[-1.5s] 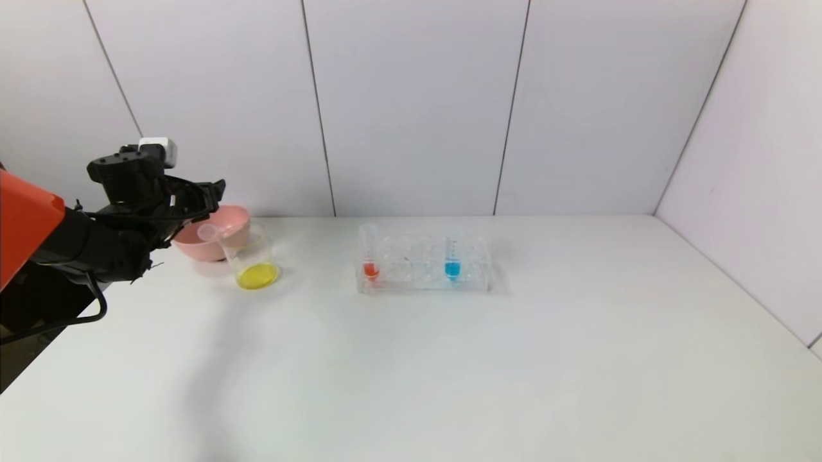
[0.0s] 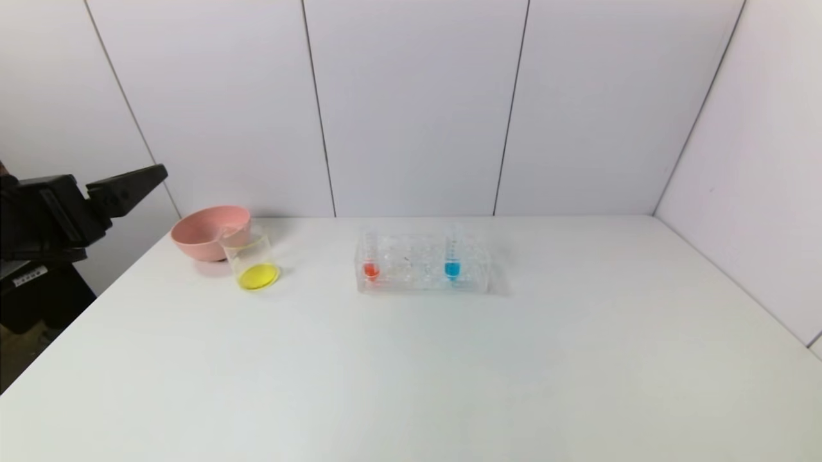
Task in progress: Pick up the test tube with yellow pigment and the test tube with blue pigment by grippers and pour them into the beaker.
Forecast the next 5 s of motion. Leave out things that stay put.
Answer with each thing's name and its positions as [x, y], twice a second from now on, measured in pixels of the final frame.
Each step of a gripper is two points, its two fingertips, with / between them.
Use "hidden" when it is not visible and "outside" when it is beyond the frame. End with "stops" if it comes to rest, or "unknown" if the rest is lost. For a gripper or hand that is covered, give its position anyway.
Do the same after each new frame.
robot's left gripper: [75, 184]/[155, 173] [158, 230]/[227, 235] [238, 232]/[306, 240] [337, 224]/[405, 228] [383, 230]/[448, 234] [404, 235]/[464, 238] [419, 236]/[476, 239] [418, 234]/[470, 236] [421, 234]/[467, 236] [440, 231]/[453, 231] [441, 230]/[454, 230]

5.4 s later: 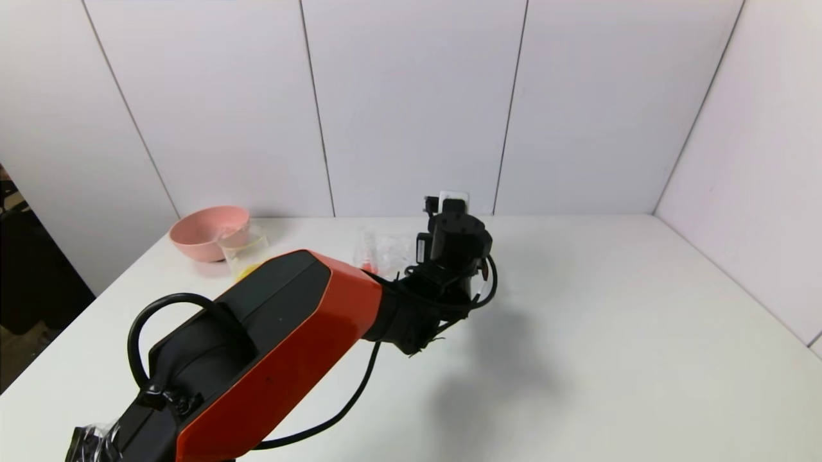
test tube with blue pigment: hidden hidden hidden hidden hidden [279, 141] [239, 147] [190, 155] [179, 159] [170, 163] [164, 167]
robot's left gripper: [440, 224]/[454, 224] [441, 208]/[455, 209] [445, 195]/[460, 195] [430, 163]/[446, 163] [360, 123]/[377, 121] [278, 117]/[295, 115] [209, 125]/[226, 122] [172, 139]/[190, 135] [151, 148]/[168, 144] [147, 149]/[164, 145] [152, 154]/[169, 151]

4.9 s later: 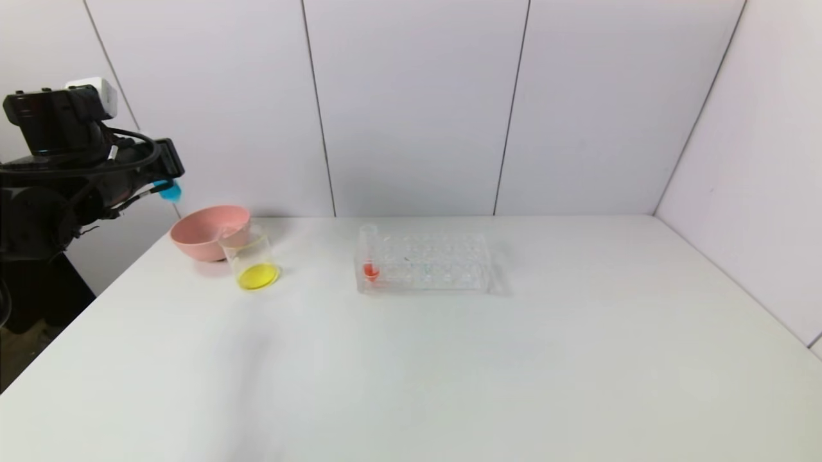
test tube with blue pigment: [163, 167] [170, 171] [177, 175] [175, 178] [166, 180] [162, 189] [162, 199] [162, 205] [164, 205] [169, 204] [176, 204]
robot's left gripper: [150, 154]/[167, 151] [164, 151]/[179, 152] [182, 159]/[196, 160] [188, 167]/[199, 172] [182, 167]/[190, 177] [178, 175]/[182, 188] [181, 194]/[183, 207] [179, 201]/[181, 214] [180, 202]/[181, 215] [184, 200]/[185, 213] [194, 201]/[194, 214]

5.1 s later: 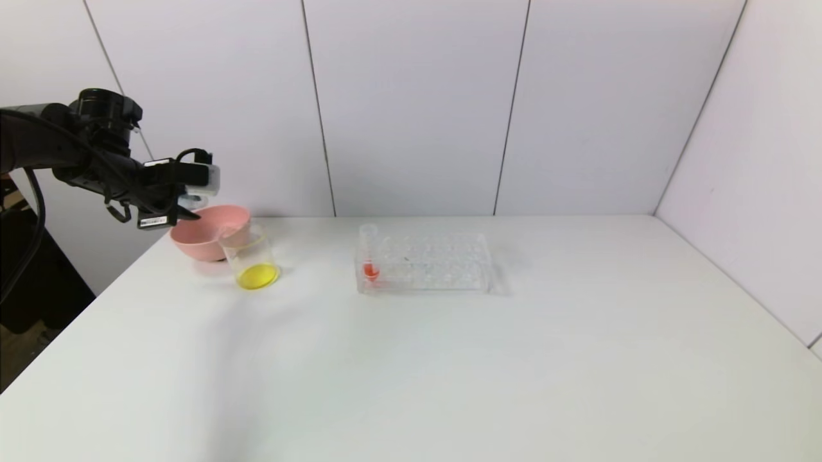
test tube with blue pigment: [177, 204] [185, 204] [190, 205] [194, 205] [196, 206] stops
robot's left gripper: [196, 201]/[196, 214] [206, 202]/[205, 215] [210, 204]/[208, 217] stops

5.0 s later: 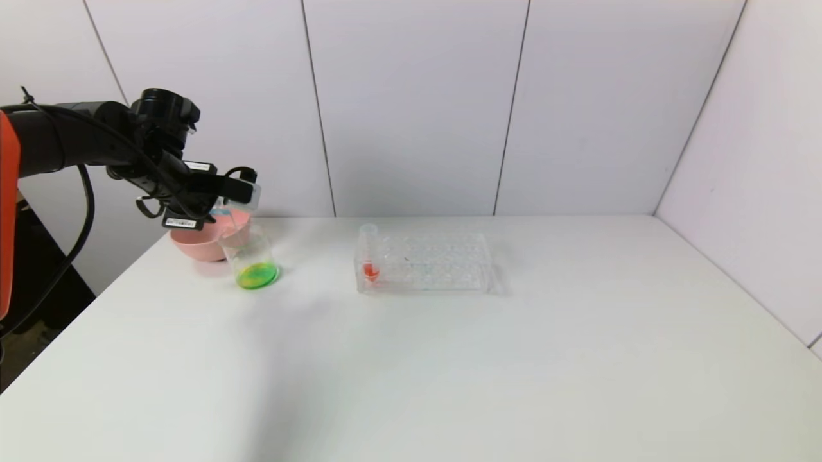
test tube with blue pigment: [202, 207] [202, 207] [202, 207] [201, 207] [199, 206] [198, 205] [197, 205] [185, 192] [181, 190] [187, 186] [189, 186]
robot's left gripper: [215, 204]/[212, 217] [216, 204]/[213, 217] [215, 204]/[213, 217] [215, 204]/[212, 217] [214, 204]/[211, 217] [211, 203]/[207, 216] [210, 202]/[206, 215] [197, 194]/[199, 207] [195, 179]/[205, 187] [198, 160]/[210, 163] [194, 170]/[206, 172]

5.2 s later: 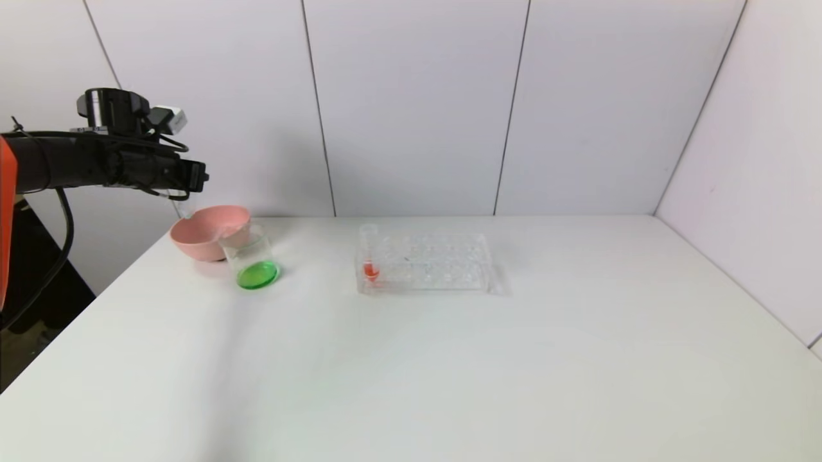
test tube with blue pigment: [185, 190] [203, 221] stops
robot's left gripper: [191, 175]/[204, 176] [185, 179]/[206, 181] [170, 175]/[218, 181] [157, 145]/[209, 156] [115, 86]/[185, 104] outside outside outside outside outside outside

